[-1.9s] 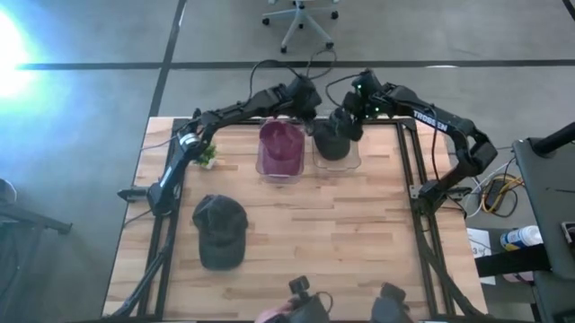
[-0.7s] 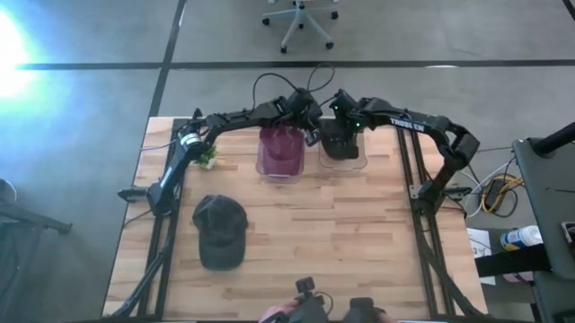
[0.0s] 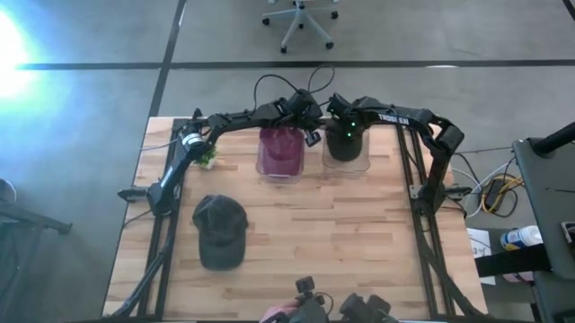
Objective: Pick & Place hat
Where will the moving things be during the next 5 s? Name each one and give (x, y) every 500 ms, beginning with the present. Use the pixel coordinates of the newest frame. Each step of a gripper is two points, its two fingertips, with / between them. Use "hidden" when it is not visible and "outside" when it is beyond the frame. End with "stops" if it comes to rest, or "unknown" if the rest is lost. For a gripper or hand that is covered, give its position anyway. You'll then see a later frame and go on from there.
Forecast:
robot's left gripper: (319, 122)/(320, 124) (321, 123)/(322, 125) (325, 128)/(326, 130) (325, 128)/(326, 130) (328, 133)/(329, 135) (329, 135)/(330, 137) (324, 142)/(324, 144) (318, 153)/(318, 156) (320, 147)/(321, 149) (295, 142)/(296, 145) (254, 183)/(255, 185)
robot's right gripper: (340, 151)/(343, 145) (340, 155)/(343, 153) (335, 151)/(339, 147) (349, 139)/(354, 128) (360, 149)/(364, 139) (358, 144)/(362, 133) (344, 161)/(347, 152) (339, 162)/(342, 153) (341, 154)/(343, 146) (341, 148)/(344, 138) (321, 179)/(322, 168)

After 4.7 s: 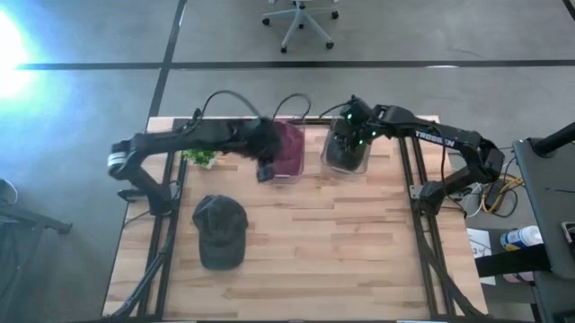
black baseball cap: (220, 231) (220, 231) (220, 231) (220, 232) (222, 232) (223, 232) (243, 218) (266, 203) (271, 204) (265, 229) (266, 243)
robot's left gripper: (278, 153)/(278, 156) (243, 199)/(245, 201) (209, 202)/(211, 205) (208, 200)/(211, 207) (212, 204)/(214, 214) (220, 214)/(220, 215) (252, 216)/(252, 216) (256, 189)/(256, 189) (265, 211)/(265, 211) (249, 258)/(249, 258) (250, 264)/(249, 267)
robot's right gripper: (334, 155)/(337, 145) (310, 193)/(309, 182) (287, 213)/(287, 203) (275, 222)/(276, 212) (280, 223)/(281, 213) (280, 221)/(280, 211) (289, 223)/(289, 212) (306, 204)/(307, 192) (312, 185)/(315, 173) (307, 206)/(308, 195) (284, 233)/(286, 224)

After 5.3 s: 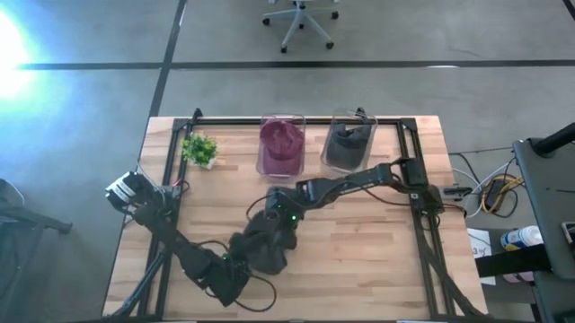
black baseball cap: (266, 243) (268, 239) (272, 235) (277, 233) (283, 230) (294, 230) (296, 230) (300, 228) (305, 226) (307, 221) (307, 215)
robot's left gripper: (248, 260)/(247, 264) (253, 260)/(252, 263) (237, 251)/(236, 255) (230, 238)/(230, 241) (254, 242)/(253, 245) (254, 242)/(253, 245) (264, 246)/(262, 249) (280, 249)/(278, 252) (286, 249)/(285, 252) stops
robot's right gripper: (274, 244)/(275, 235) (277, 247)/(278, 238) (276, 242)/(276, 232) (287, 240)/(283, 228) (292, 243)/(288, 231) (301, 252)/(297, 239) (303, 262)/(300, 248) (306, 260)/(304, 248) (311, 257)/(309, 245) (310, 262)/(308, 249) (304, 247)/(304, 235)

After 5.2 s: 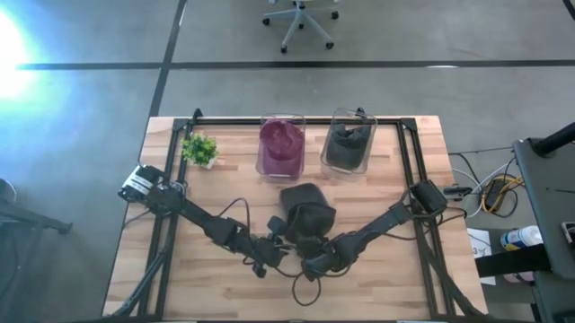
black baseball cap: (307, 213) (320, 194) (334, 176) (347, 157) (346, 144) (348, 133) (349, 133) (348, 140) (348, 145) stops
robot's left gripper: (291, 250)/(289, 254) (287, 249)/(285, 253) (283, 231)/(283, 235) (284, 225)/(284, 229) (288, 209)/(289, 213) (293, 186)/(295, 190) (292, 186)/(294, 190) (292, 186)/(294, 190) (292, 186)/(294, 190) (294, 185)/(296, 188) (298, 170)/(300, 174)
robot's right gripper: (302, 240)/(304, 229) (307, 231)/(307, 230) (328, 203)/(328, 203) (354, 157)/(354, 157) (356, 128)/(356, 128) (356, 115)/(356, 115) (359, 129)/(359, 129) (361, 132)/(361, 132) (354, 146)/(354, 146) (350, 136)/(350, 136) (349, 133)/(351, 132)

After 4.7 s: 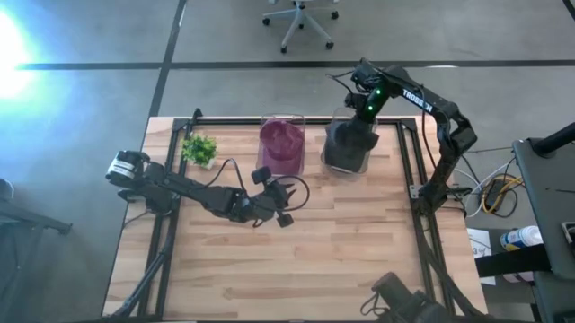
robot's left gripper: (294, 184)/(296, 188) (302, 150)/(305, 153) (319, 116)/(321, 118) (332, 126)/(333, 129) (338, 134)/(339, 137) (338, 127)/(339, 130) (329, 132)/(330, 135) (334, 135)/(335, 138) (332, 135)/(333, 138) (310, 124)/(312, 126) (289, 130)/(291, 132)
robot's right gripper: (352, 134)/(352, 134) (348, 133)/(351, 128) (350, 121)/(356, 112) (359, 134)/(366, 127) (364, 133)/(372, 127) (369, 147)/(377, 141) (356, 145)/(363, 139) (345, 143)/(351, 135) (341, 134)/(347, 126) (333, 129)/(338, 120) (321, 133)/(324, 124)

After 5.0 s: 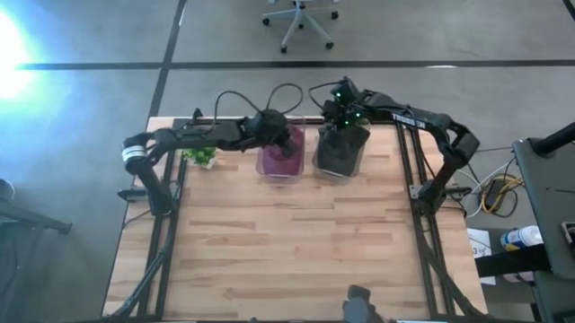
black baseball cap: (341, 149) (342, 150) (347, 152) (348, 153) (345, 153) (344, 153) (343, 153) (343, 156) (343, 158) (343, 160) (346, 164)
clear plastic container: (341, 146) (341, 147) (346, 148) (348, 149) (346, 150) (346, 150) (346, 150) (347, 151) (346, 153) (346, 156) (349, 161)
robot's left gripper: (289, 130)/(291, 132) (287, 132)/(290, 134) (290, 127)/(292, 130) (291, 125)/(294, 128) (294, 123)/(296, 125) (294, 123)/(296, 125) (294, 123)/(296, 125) (294, 123)/(296, 125) (296, 121)/(298, 124) (299, 134)/(301, 137) (300, 131)/(303, 134)
robot's right gripper: (321, 133)/(324, 124) (323, 144)/(325, 136) (329, 148)/(330, 142) (327, 140)/(329, 132) (356, 139)/(360, 131) (366, 149)/(369, 141) (357, 150)/(359, 142) (362, 149)/(364, 141) (352, 156)/(354, 147) (340, 168)/(341, 160) (343, 172)/(343, 164)

